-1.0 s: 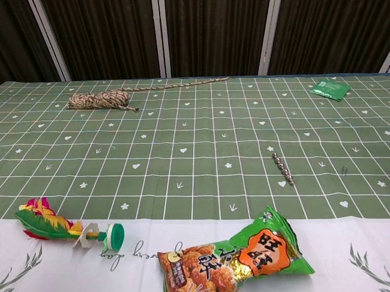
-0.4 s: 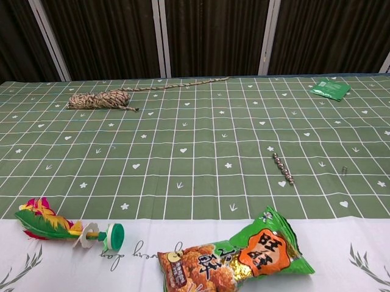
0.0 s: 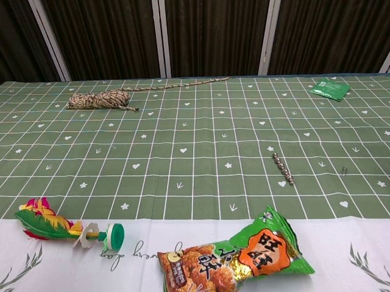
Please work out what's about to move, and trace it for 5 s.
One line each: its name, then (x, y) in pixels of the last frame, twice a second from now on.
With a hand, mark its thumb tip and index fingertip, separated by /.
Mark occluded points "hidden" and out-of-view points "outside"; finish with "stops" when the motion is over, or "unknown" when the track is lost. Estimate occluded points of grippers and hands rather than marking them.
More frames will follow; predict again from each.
chain of silver magnetic beads: (283, 169) (283, 169) (283, 169) (283, 169) (283, 169) (283, 168) (280, 165) (277, 162) stops
robot hand: outside (350, 151)/(344, 77) (302, 162)/(302, 102) (300, 176)/(300, 117) (294, 185)/(295, 128) (290, 184)/(293, 130) (289, 181)/(292, 127) (290, 175)/(296, 123) (283, 171)/(286, 131) (285, 165)/(288, 149) (291, 169)/(297, 153)

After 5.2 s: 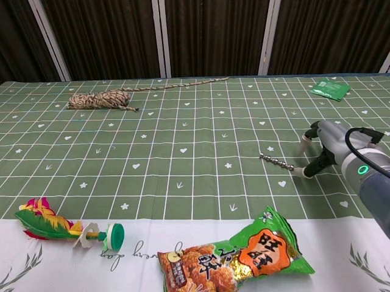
chain of silver magnetic beads: (278, 162) (279, 163) (279, 162) (279, 162) (278, 161) (276, 158) (281, 149) (293, 140) (310, 132) (332, 134) (350, 141)
robot hand: (294, 171)/(300, 154) (297, 173)/(301, 160) (296, 172)/(300, 161) (296, 171)/(300, 163) (293, 169)/(296, 163) (291, 165)/(294, 160) (296, 150)/(298, 144) (305, 137)/(307, 131) (322, 127)/(324, 121) (344, 128)/(346, 122) (363, 134)/(364, 127)

